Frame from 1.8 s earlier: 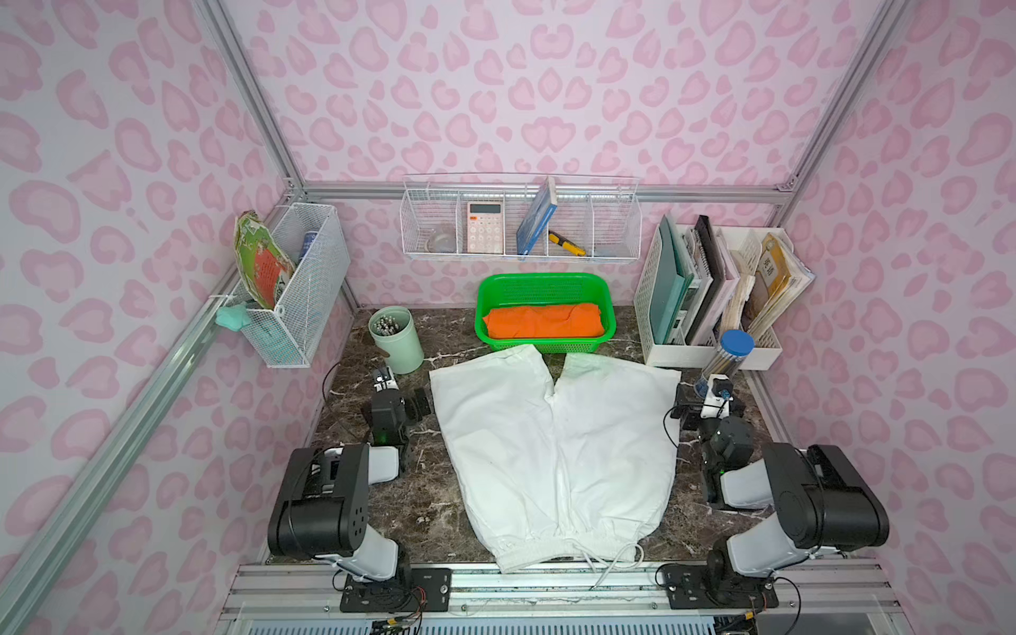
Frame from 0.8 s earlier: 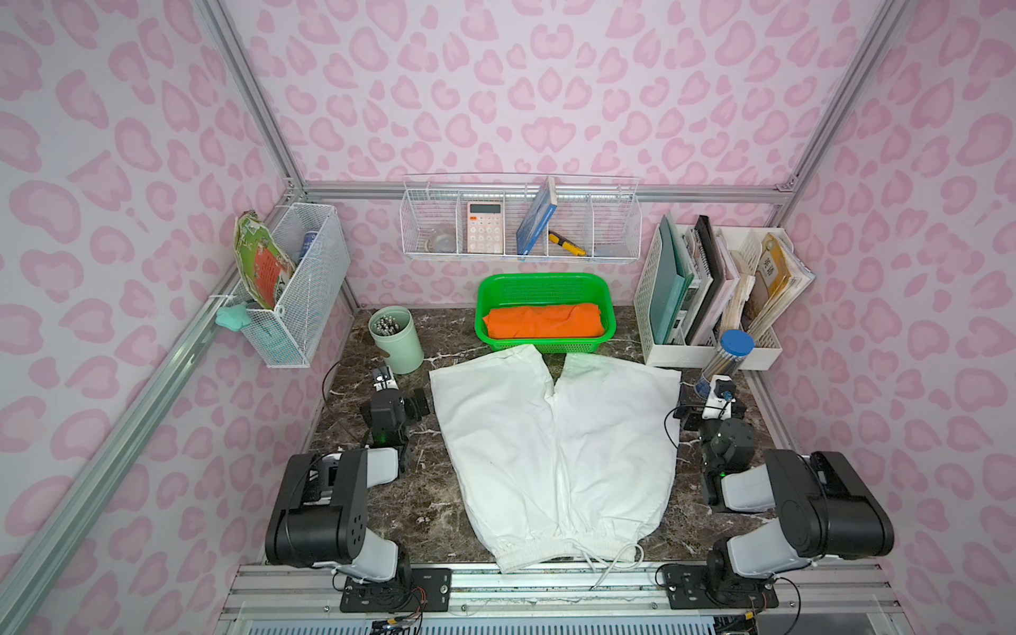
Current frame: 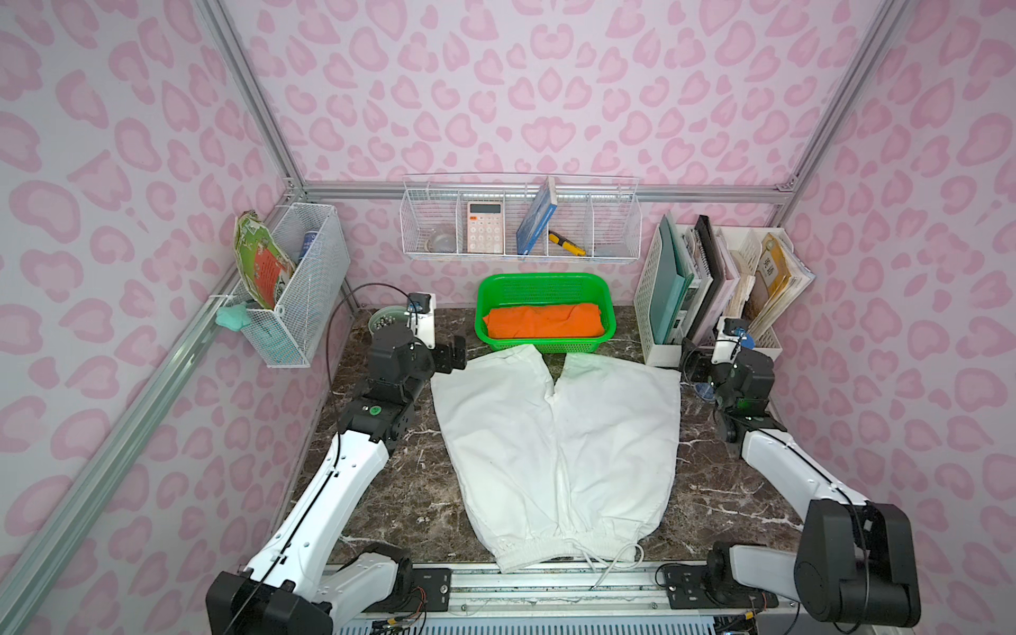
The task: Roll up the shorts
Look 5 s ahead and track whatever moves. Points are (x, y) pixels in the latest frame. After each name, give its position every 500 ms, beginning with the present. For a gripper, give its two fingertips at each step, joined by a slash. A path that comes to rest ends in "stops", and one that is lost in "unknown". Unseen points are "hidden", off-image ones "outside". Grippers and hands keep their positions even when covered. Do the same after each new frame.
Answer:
white drawstring shorts: (556, 452) (556, 452) (556, 452) (556, 452) (556, 452) (556, 452) (556, 452) (554, 452) (542, 450) (521, 448) (515, 447)
robot's left gripper: (419, 322)/(465, 328) (523, 353)/(559, 376) (606, 415)/(635, 447) (634, 467)/(656, 509) (648, 483)/(664, 528) (646, 491)/(659, 526) (651, 510)/(652, 512) (642, 501)/(643, 504) (632, 462)/(633, 465) (569, 453)/(571, 455) (536, 463)/(539, 464)
robot's right gripper: (686, 340)/(724, 342) (669, 368)/(701, 372) (653, 388)/(685, 392) (656, 394)/(687, 400) (654, 398)/(685, 405) (653, 396)/(683, 403) (659, 393)/(678, 397) (659, 398)/(661, 398) (618, 360)/(620, 360) (534, 362)/(534, 362) (508, 399)/(509, 398)

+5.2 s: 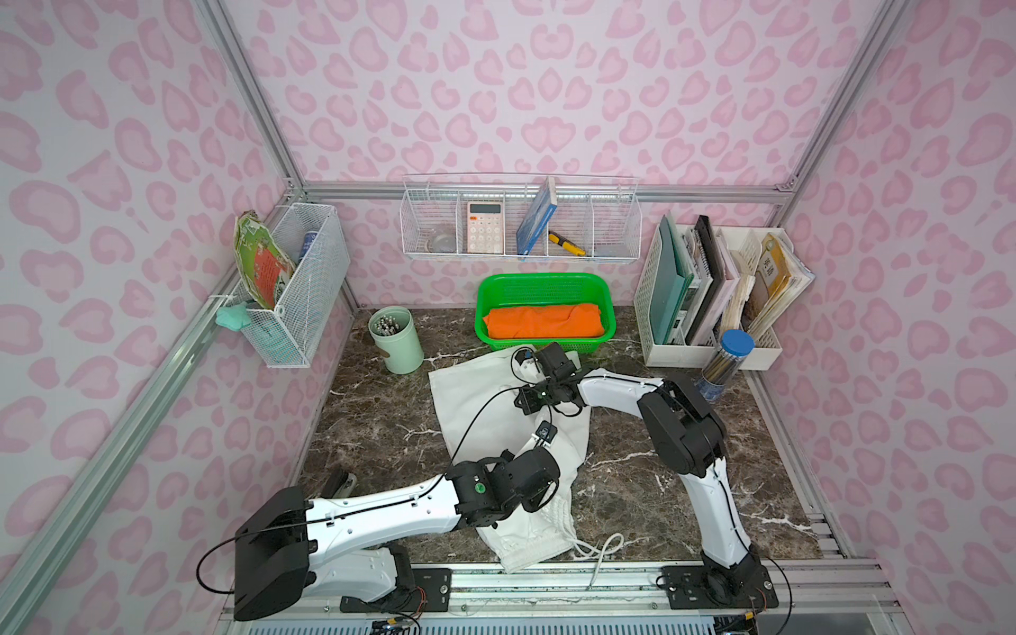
white drawstring shorts: (514, 446) (554, 443) (591, 446) (581, 442) (580, 440) (579, 441) (578, 442) (577, 443) (579, 439) (591, 432) (600, 426)
robot's left gripper: (534, 463)/(537, 464) (554, 461)/(556, 463) (572, 462)/(574, 464) (553, 460)/(556, 462) (535, 462)/(545, 468) (504, 448)/(534, 461) (523, 403)/(551, 415) (543, 406)/(559, 413) (538, 415)/(554, 421) (540, 406)/(556, 410) (547, 397)/(564, 401)
robot's right gripper: (517, 403)/(518, 402) (573, 401)/(574, 401) (611, 379)/(612, 379) (580, 343)/(581, 343) (561, 359)/(562, 359) (556, 356)/(584, 351) (606, 398)/(642, 400) (626, 428)/(661, 438) (634, 411)/(640, 414) (648, 388)/(650, 389) (648, 378)/(652, 380)

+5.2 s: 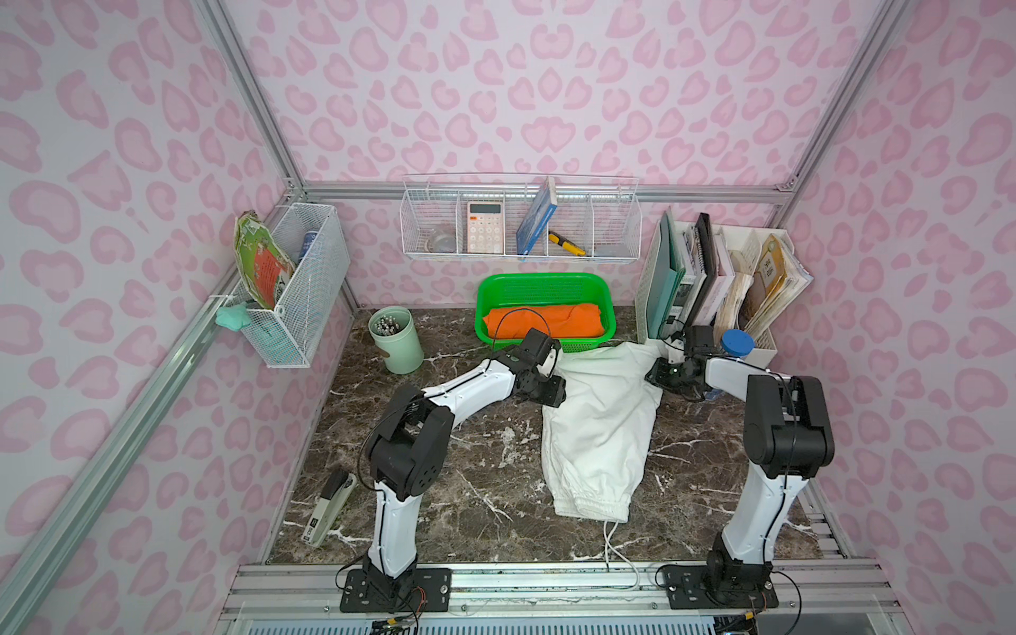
robot's left gripper: (547, 393)/(565, 398) (543, 397)/(563, 402) (549, 438)/(569, 446) (543, 468)/(563, 475) (547, 460)/(568, 467) (554, 483)/(569, 490) (550, 498)/(552, 498) (547, 492)/(549, 492) (548, 493)/(550, 493) (548, 493)/(550, 493) (547, 456)/(560, 460)
robot's right gripper: (646, 376)/(657, 381) (626, 386)/(657, 393) (612, 432)/(646, 437) (591, 468)/(624, 471) (604, 466)/(639, 471) (607, 507)/(644, 514) (587, 517)/(617, 530) (581, 511)/(604, 525) (593, 496)/(609, 507) (589, 496)/(600, 503) (588, 472)/(589, 473)

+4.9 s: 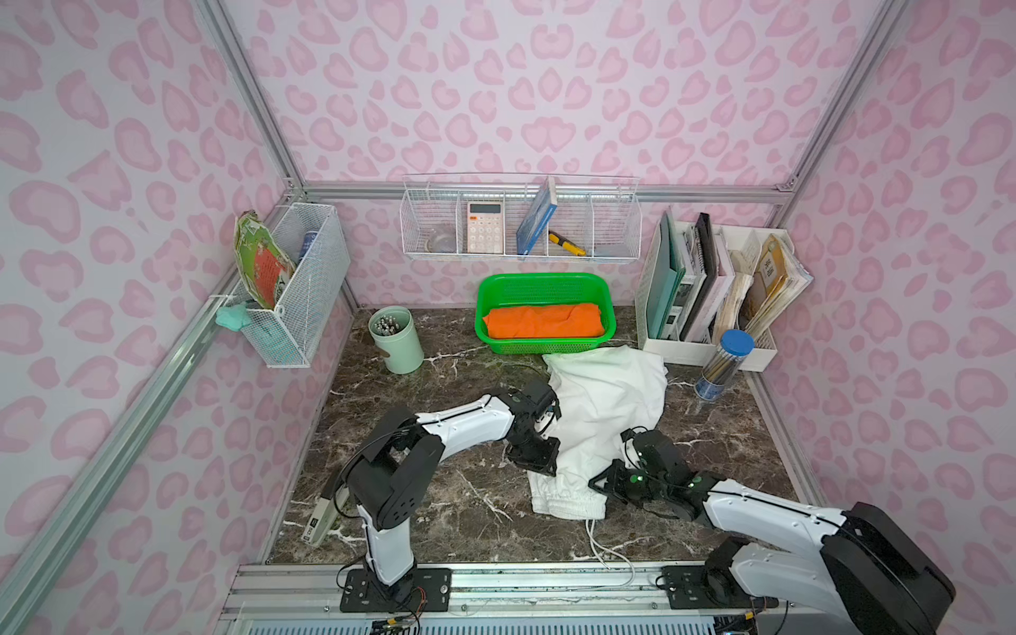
white drawstring shorts: (595, 424) (595, 414) (595, 408) (595, 405) (597, 404) (599, 402) (599, 402) (599, 406) (600, 412) stops
robot's left gripper: (549, 473)/(556, 475) (542, 431)/(566, 448) (564, 426)/(594, 462) (579, 432)/(608, 470) (580, 428)/(605, 464) (559, 425)/(582, 457) (563, 432)/(572, 444) (563, 443)/(568, 450) (564, 455)/(568, 463) (572, 465)/(574, 472) (583, 466)/(586, 471)
robot's right gripper: (590, 483)/(591, 484) (584, 456)/(585, 457) (584, 440)/(585, 441) (589, 438)/(590, 440) (593, 437)/(594, 439) (597, 435)/(598, 437) (598, 442)/(598, 444) (598, 441)/(609, 455) (614, 442)/(639, 455) (633, 432)/(661, 440) (615, 434)/(643, 422)

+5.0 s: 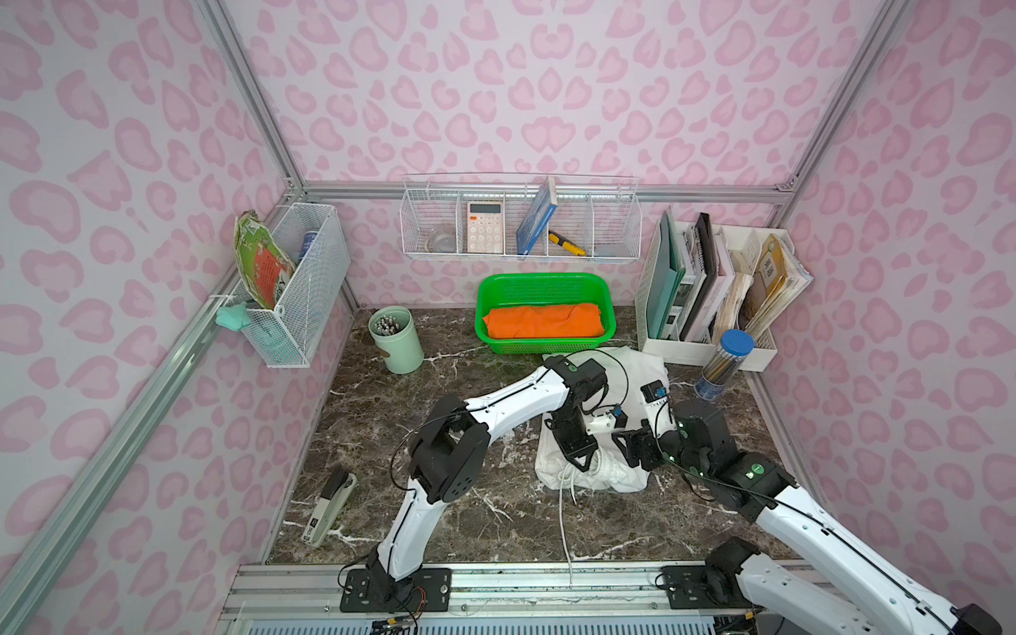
robot's left gripper: (583, 466)/(586, 471) (582, 459)/(585, 463) (585, 466)/(588, 468) (582, 466)/(585, 468) (582, 467)/(586, 469) (580, 466)/(585, 468) (579, 466)/(587, 469) (551, 435)/(572, 443) (535, 409)/(558, 438) (583, 430)/(590, 475) (591, 432)/(596, 475)
robot's right gripper: (615, 434)/(643, 422) (621, 423)/(651, 404) (609, 473)/(622, 432) (608, 505)/(606, 459) (611, 488)/(611, 448) (607, 497)/(604, 458) (606, 476)/(606, 475) (611, 463)/(611, 460) (613, 463)/(614, 460) (615, 455)/(615, 453) (615, 452)/(616, 450)

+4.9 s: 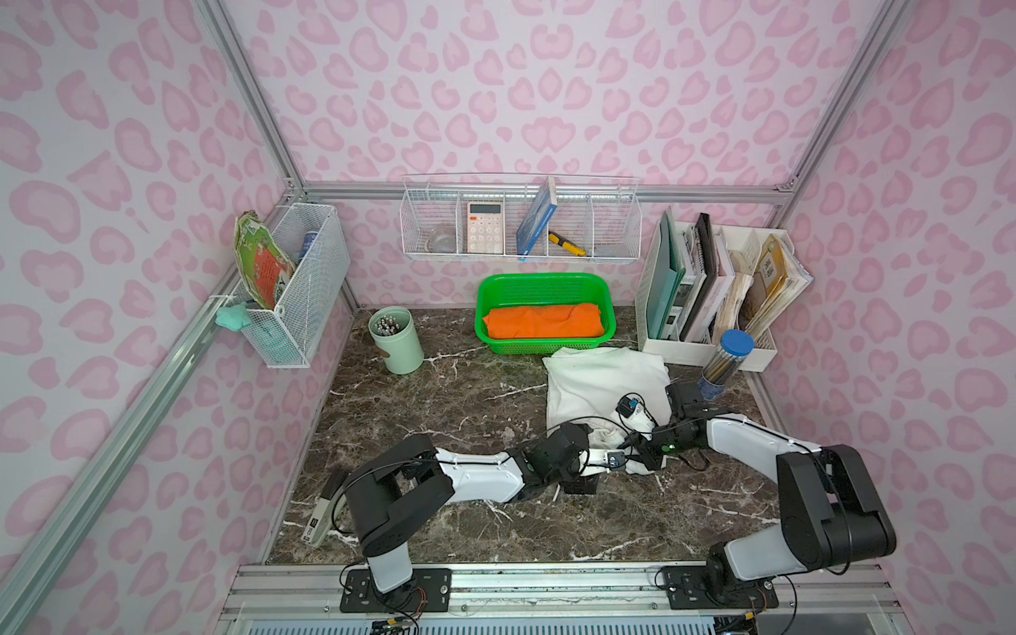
white drawstring shorts: (608, 406) (608, 406) (608, 406) (602, 414) (600, 427) stops
robot's left gripper: (591, 430)/(596, 473) (590, 448)/(593, 470) (589, 450)/(591, 458) (582, 454)/(584, 462) (588, 457)/(590, 465) (588, 470)/(590, 474) (584, 477)/(586, 480) (581, 478)/(585, 480) (581, 477)/(585, 480) (568, 458)/(584, 474) (536, 416)/(557, 440)
robot's right gripper: (615, 453)/(616, 451) (615, 452)/(616, 450) (612, 456)/(621, 435) (626, 434)/(648, 403) (631, 439)/(654, 401) (615, 475)/(624, 429) (611, 515)/(609, 467) (618, 515)/(618, 472) (616, 493)/(617, 474) (614, 480)/(614, 477) (614, 477)/(615, 474)

